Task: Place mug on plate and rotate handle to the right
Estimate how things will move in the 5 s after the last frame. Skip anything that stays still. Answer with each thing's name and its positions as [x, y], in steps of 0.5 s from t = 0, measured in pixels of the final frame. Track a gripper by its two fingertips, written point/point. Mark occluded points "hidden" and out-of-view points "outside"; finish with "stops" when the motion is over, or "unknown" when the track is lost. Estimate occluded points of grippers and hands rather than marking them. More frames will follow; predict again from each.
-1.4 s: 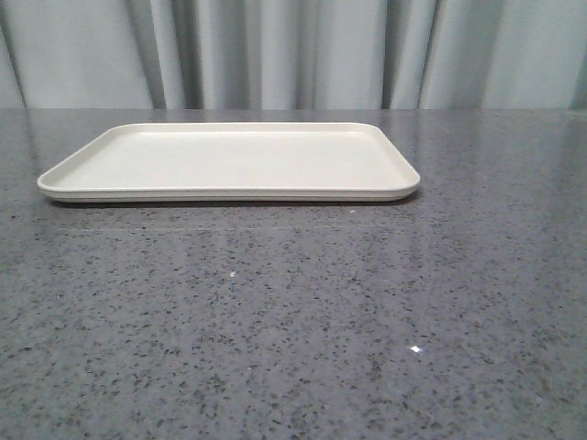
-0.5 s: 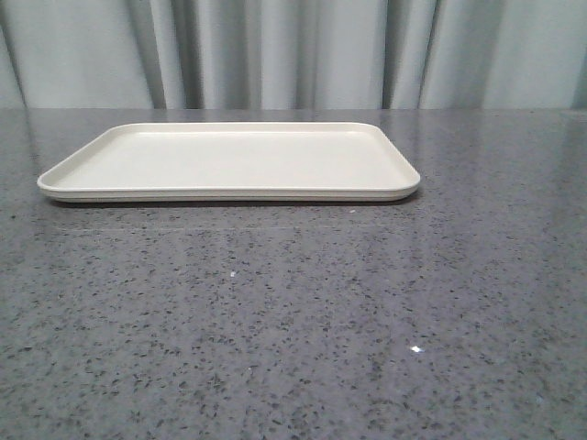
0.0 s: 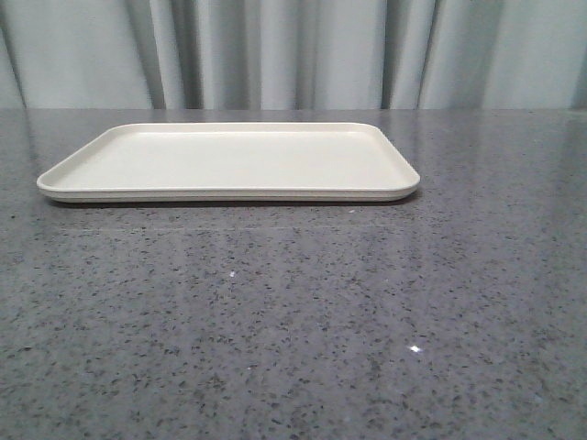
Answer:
white smiley mug with black handle: hidden hidden hidden hidden hidden hidden hidden hidden [2, 64] [133, 44] [200, 112]

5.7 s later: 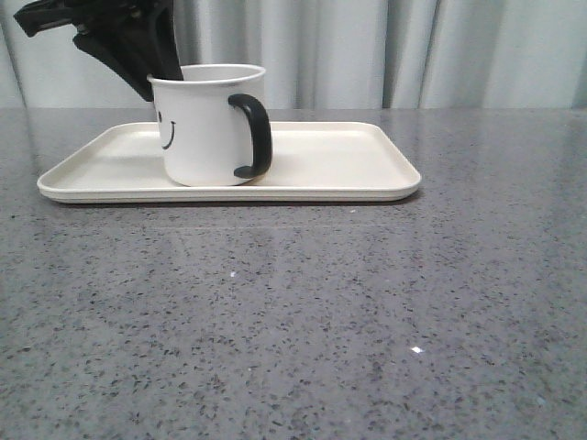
white smiley mug with black handle: [211, 126] [212, 126] [212, 126] [212, 126] [212, 126] [212, 126] [212, 126] [219, 113] [237, 79] [251, 64] [251, 87]
left gripper: [154, 102]/[180, 93] [128, 49]/[204, 36] outside outside outside outside outside outside outside outside outside
right gripper: outside outside outside outside outside [332, 14]/[385, 0] [279, 50]/[344, 42] [226, 80]/[289, 78] [247, 50]/[270, 47] [243, 31]/[256, 28] [241, 54]/[256, 50]

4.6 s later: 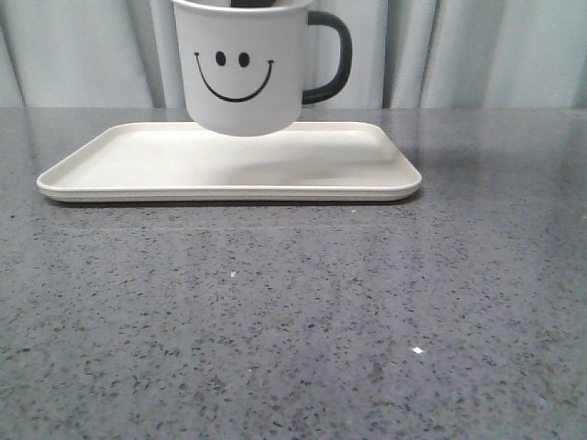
white smiley mug with black handle: [253, 61] [251, 93] [248, 120] [243, 123] [238, 126] stops
right gripper: [240, 27]/[253, 25] [241, 60]/[257, 56] [241, 86]/[260, 81] outside outside outside outside outside outside outside outside

